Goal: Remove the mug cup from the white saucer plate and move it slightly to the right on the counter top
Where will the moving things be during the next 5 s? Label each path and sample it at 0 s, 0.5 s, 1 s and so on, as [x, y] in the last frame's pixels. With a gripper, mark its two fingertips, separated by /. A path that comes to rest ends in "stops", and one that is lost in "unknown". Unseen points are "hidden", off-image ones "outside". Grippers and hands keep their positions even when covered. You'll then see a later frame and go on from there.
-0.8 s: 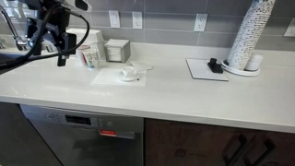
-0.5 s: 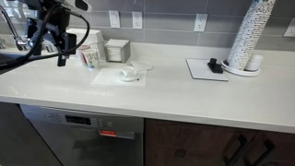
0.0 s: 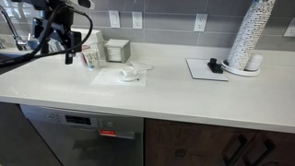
small white mug: [128, 71] [128, 71] [128, 71] [128, 71] [128, 71] [128, 71] [129, 72] [130, 72] [133, 68] [138, 60] [144, 60]
gripper: [68, 64]/[45, 56] [102, 61]/[82, 58] [123, 68]/[105, 66] [129, 73]/[112, 71] [131, 75]/[117, 74] [130, 78]/[121, 77] [130, 77]/[124, 76] [128, 77]/[126, 77] [129, 73]/[127, 72] [136, 66]/[134, 66] [144, 67]/[142, 66]

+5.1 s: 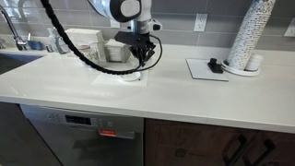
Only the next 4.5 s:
small white mug: [146, 59] [150, 60] [154, 63] [156, 66] [157, 67] stops
gripper: [143, 66]/[142, 66] [147, 66]/[145, 65] [152, 70]/[150, 69] [154, 72]/[153, 72] [156, 74]/[154, 73] [157, 74]/[154, 73] [160, 74]/[150, 71] [157, 73]/[143, 70] [148, 69]/[134, 64] [134, 62]/[119, 59]

